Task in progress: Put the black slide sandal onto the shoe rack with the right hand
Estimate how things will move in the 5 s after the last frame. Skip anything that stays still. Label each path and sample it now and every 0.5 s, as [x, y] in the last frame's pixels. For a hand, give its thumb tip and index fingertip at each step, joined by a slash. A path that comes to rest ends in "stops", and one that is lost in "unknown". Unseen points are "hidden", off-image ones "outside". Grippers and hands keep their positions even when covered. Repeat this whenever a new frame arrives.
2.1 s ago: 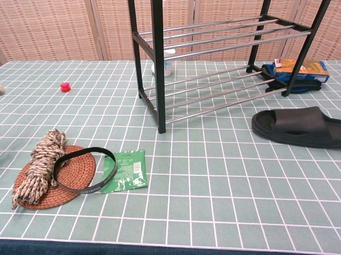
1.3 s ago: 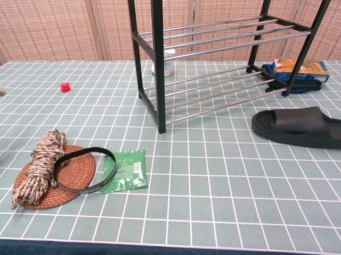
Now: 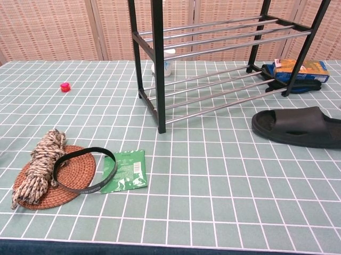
black slide sandal: [305, 128] [305, 128] [305, 128] [306, 123] [318, 108] [304, 96] [291, 88] [282, 83] [273, 81] [264, 80] [255, 77]
right robot hand: outside [331, 112]/[340, 139] [333, 119]/[340, 145] [334, 115]/[340, 141] outside [327, 87]/[340, 119] [321, 84]/[331, 115] [311, 81]/[313, 112] [301, 82]/[297, 111] [291, 82]/[285, 109] [282, 79]/[275, 105]

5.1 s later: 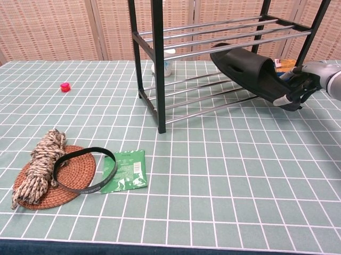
black slide sandal: [254, 76] [257, 79] [255, 73] [254, 66] [251, 66] [244, 72] [242, 76] stops
right robot hand: [280, 79]/[273, 104] [285, 83]/[275, 109] [282, 79]/[270, 102] [280, 74]/[267, 96] [278, 74]/[265, 96] [277, 65]/[264, 94] [275, 69]/[265, 100] [289, 68]/[278, 102] [291, 72]/[283, 104] [285, 76]/[278, 105] [275, 79]/[271, 108]

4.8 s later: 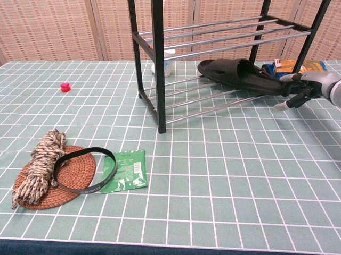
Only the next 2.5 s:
black slide sandal: [241, 76] [237, 75] [236, 73] [232, 74] stops
right robot hand: [279, 79]/[274, 107] [269, 81]/[266, 110] [262, 84]/[258, 114] [267, 79]/[265, 114] [316, 62]/[315, 106] outside

